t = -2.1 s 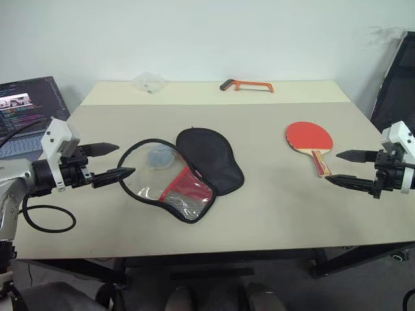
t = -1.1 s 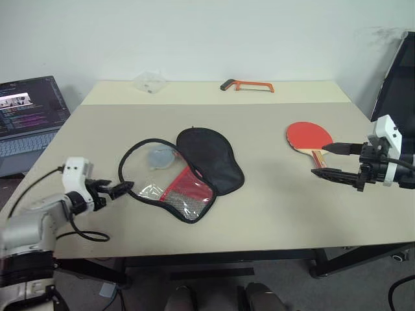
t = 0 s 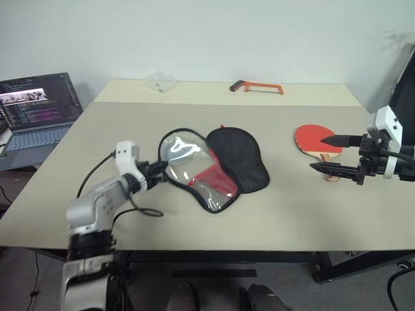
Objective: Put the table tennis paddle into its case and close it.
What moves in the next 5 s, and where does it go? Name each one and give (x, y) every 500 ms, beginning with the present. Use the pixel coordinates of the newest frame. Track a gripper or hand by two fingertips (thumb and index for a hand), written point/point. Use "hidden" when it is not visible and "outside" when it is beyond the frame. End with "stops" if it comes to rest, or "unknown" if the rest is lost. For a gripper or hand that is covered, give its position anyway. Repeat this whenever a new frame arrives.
red and black paddle case: (216, 167) (232, 154) (239, 149) (237, 142) (237, 143) (235, 144) (233, 145) (232, 145) (232, 145) (238, 146) (241, 146)
blue plush zipper charm: (180, 151) (198, 135) (207, 126) (207, 122) (205, 121) (202, 120) (200, 119) (200, 119) (200, 119) (206, 120) (205, 120)
left gripper: (169, 163)/(165, 165) (190, 142)/(188, 143) (198, 133)/(196, 134) (202, 117)/(200, 117) (202, 123)/(198, 120) (200, 129)/(192, 124) (197, 138)/(187, 132) (195, 157)/(179, 152) (204, 168)/(186, 163) (220, 165)/(203, 161) (219, 166)/(216, 165)
right gripper: (309, 165)/(320, 141) (309, 164)/(320, 140) (306, 162)/(317, 139) (305, 161)/(316, 138) (303, 160)/(316, 138) (302, 159)/(315, 137) (299, 159)/(313, 138) (294, 162)/(307, 142) stops

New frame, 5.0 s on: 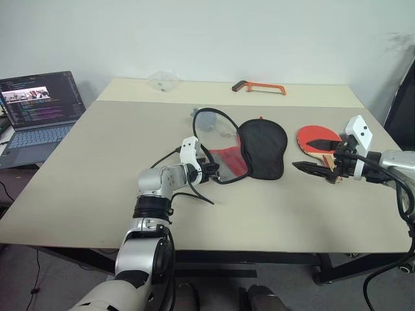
red table tennis paddle: (322, 147) (322, 147) (323, 147) (323, 147) (323, 147) (322, 147) (319, 146) (320, 146) (298, 137) (277, 127) (259, 122)
red and black paddle case: (241, 146) (244, 143) (246, 140) (248, 137) (244, 139) (240, 141) (237, 141) (237, 141) (235, 140) (234, 139) (232, 139)
blue plush zipper charm: (205, 120) (206, 119) (208, 120) (209, 120) (206, 120) (203, 120) (200, 120) (200, 120) (198, 119) (196, 119) (195, 119)
left gripper: (219, 166)/(216, 165) (222, 161)/(219, 161) (224, 158)/(222, 157) (227, 154)/(224, 153) (229, 157)/(224, 155) (228, 161)/(219, 155) (217, 163)/(198, 156) (197, 174)/(181, 158) (196, 173)/(179, 158) (194, 173)/(177, 159) (193, 173)/(176, 160)
right gripper: (292, 163)/(305, 143) (291, 163)/(305, 143) (291, 162)/(305, 142) (290, 162)/(305, 142) (291, 163)/(306, 144) (296, 161)/(312, 142) (313, 150)/(331, 130) (314, 157)/(335, 143) (297, 150)/(313, 140) (280, 144)/(290, 138) (264, 139)/(270, 138)

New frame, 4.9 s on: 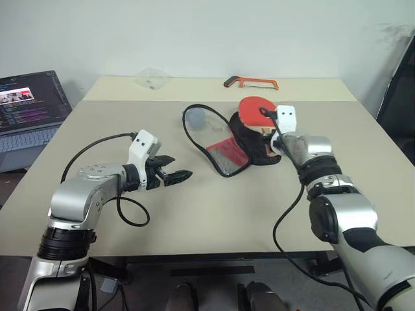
red table tennis paddle: (260, 120) (254, 128) (257, 127) (252, 129) (265, 132) (263, 132) (265, 132) (261, 132) (257, 132) (259, 132) (255, 132)
red and black paddle case: (232, 139) (231, 139) (231, 139) (232, 139) (243, 139) (240, 139) (243, 139) (251, 137) (258, 135) (260, 135) (256, 135)
blue plush zipper charm: (195, 119) (195, 119) (195, 119) (195, 119) (206, 118) (203, 118) (206, 118) (200, 118) hidden (200, 119) (195, 120)
left gripper: (193, 172)/(176, 159) (193, 178)/(175, 165) (193, 178)/(175, 165) (193, 174)/(174, 162) (195, 167)/(177, 155) (200, 159)/(184, 150) (209, 148)/(195, 138) (225, 133)/(215, 127) (228, 132)/(219, 129) (198, 177)/(182, 163) (195, 188)/(179, 168)
right gripper: (266, 138)/(272, 137) (258, 144)/(264, 143) (258, 144)/(265, 143) (247, 144)/(268, 137) (278, 150)/(298, 139) (293, 164)/(308, 147) (292, 168)/(307, 150) (291, 156)/(309, 142) (290, 148)/(311, 143) (277, 147)/(284, 142) (268, 151)/(272, 149)

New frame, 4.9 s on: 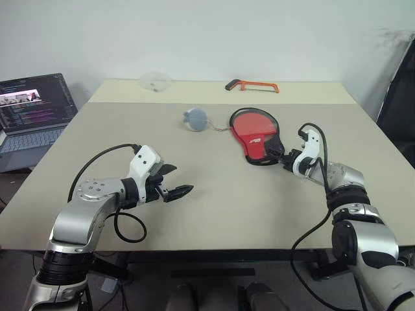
red table tennis paddle: (255, 132) (254, 132) (251, 132) (253, 144) (254, 169) (251, 180) (251, 188) (250, 192) (252, 192) (255, 192) (255, 192)
red and black paddle case: (256, 135) (255, 135) (253, 136) (254, 149) (254, 176) (252, 188) (252, 197) (251, 201) (252, 201) (256, 202) (256, 202)
blue plush zipper charm: (196, 120) (194, 120) (192, 120) (192, 120) (222, 132) (213, 139) (215, 144) (213, 146) (217, 144) (222, 143) (225, 142)
left gripper: (194, 187)/(178, 168) (202, 191)/(186, 171) (202, 193)/(187, 172) (197, 199)/(185, 176) (198, 204)/(189, 179) (200, 204)/(192, 179) (200, 204)/(192, 178) (200, 203)/(193, 178) (199, 196)/(190, 172) (215, 149)/(200, 133) (224, 151)/(210, 134)
right gripper: (268, 151)/(273, 148) (267, 151)/(270, 151) (267, 152)/(269, 154) (267, 174)/(268, 177) (265, 209)/(266, 212) (262, 224)/(263, 227) (264, 236)/(265, 239) (264, 241)/(266, 244) (283, 234)/(296, 219) (237, 183)/(255, 170) (235, 180)/(253, 168)

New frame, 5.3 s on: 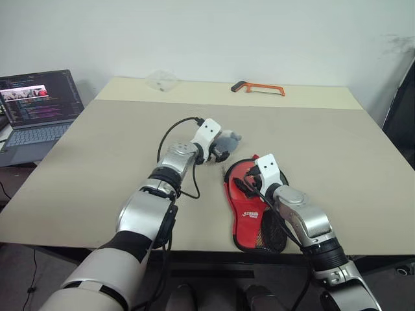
blue plush zipper charm: (226, 142) (227, 142) (236, 134) (250, 125) (265, 127) (275, 132) (274, 141) (268, 149) (265, 147) stops
white VR controller: hidden hidden hidden (40, 102) (60, 117) (62, 135) (31, 147) (1, 145) hidden hidden hidden
left gripper: (230, 153)/(216, 134) (232, 149)/(222, 136) (240, 139)/(234, 133) (253, 133)/(249, 126) (266, 135)/(264, 128) (275, 139)/(273, 132) (275, 148)/(273, 140) (267, 152)/(265, 136) (238, 152)/(234, 128) (237, 169)/(227, 147) (252, 181)/(237, 163)
right gripper: (233, 179)/(251, 167) (233, 182)/(250, 171) (231, 187)/(248, 175) (229, 192)/(246, 179) (229, 193)/(246, 181) (230, 193)/(246, 183) (228, 195)/(245, 184) (227, 196)/(243, 183) (237, 195)/(253, 179) (259, 162)/(277, 149) (264, 138)/(285, 131)
human hand: outside outside outside (52, 113)/(45, 79) (66, 135)/(74, 103) (65, 154)/(90, 125) (53, 163)/(87, 133) outside outside outside outside

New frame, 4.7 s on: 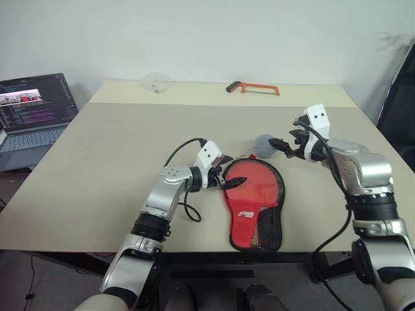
red table tennis paddle: (252, 192) (255, 192) (256, 192) stops
red and black paddle case: (254, 202) (256, 203) (257, 203) stops
blue plush zipper charm: (265, 146) (267, 146) (268, 146) (268, 147) (270, 147) (290, 146) (310, 144) (320, 189) (315, 241) (313, 265) (317, 250)
left gripper: (247, 178)/(233, 159) (256, 183)/(240, 165) (265, 189)/(248, 172) (267, 190)/(249, 173) (267, 190)/(249, 173) (268, 190)/(250, 173) (268, 190)/(251, 174) (268, 192)/(252, 175) (271, 193)/(254, 175) (271, 194)/(255, 175) (258, 194)/(245, 172)
right gripper: (268, 141)/(289, 132) (261, 136)/(282, 131) (257, 133)/(278, 130) (262, 139)/(281, 136) (264, 144)/(279, 138) (283, 146)/(293, 135) (302, 148)/(308, 132) (316, 192)/(323, 177) (313, 244)/(319, 227) (312, 268)/(317, 249) (312, 259)/(310, 233)

